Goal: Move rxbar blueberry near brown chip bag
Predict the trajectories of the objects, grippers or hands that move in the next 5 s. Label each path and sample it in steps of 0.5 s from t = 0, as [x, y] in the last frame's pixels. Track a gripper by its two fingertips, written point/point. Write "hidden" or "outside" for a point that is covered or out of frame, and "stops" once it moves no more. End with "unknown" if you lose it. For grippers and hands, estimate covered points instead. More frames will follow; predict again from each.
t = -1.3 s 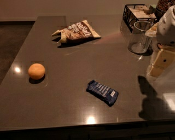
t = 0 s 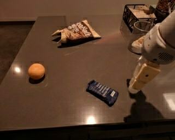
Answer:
dark blue RXBAR blueberry bar: [103, 93] [103, 93] [103, 93] [103, 93] [103, 93] [103, 92] [103, 88] [103, 85] [101, 73] [99, 56] [95, 40]
robot gripper: [132, 92]/[133, 45] [123, 100]/[124, 56] [115, 107]/[118, 64] [108, 110]/[113, 69] [103, 107]/[107, 78] [99, 101]/[104, 84] [100, 96]/[104, 82] [101, 91]/[104, 79] [99, 77]/[102, 67] [96, 59]/[98, 52] [91, 42]/[93, 36]

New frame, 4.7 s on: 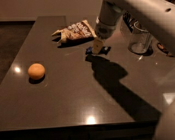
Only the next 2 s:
dark blue RXBAR blueberry bar: [98, 50] [94, 37] [94, 29] [93, 32] [92, 34]
robot gripper: [95, 53]/[97, 46] [91, 40]/[92, 34] [89, 32]/[91, 27] [89, 33]/[91, 27] [88, 34]/[90, 28]

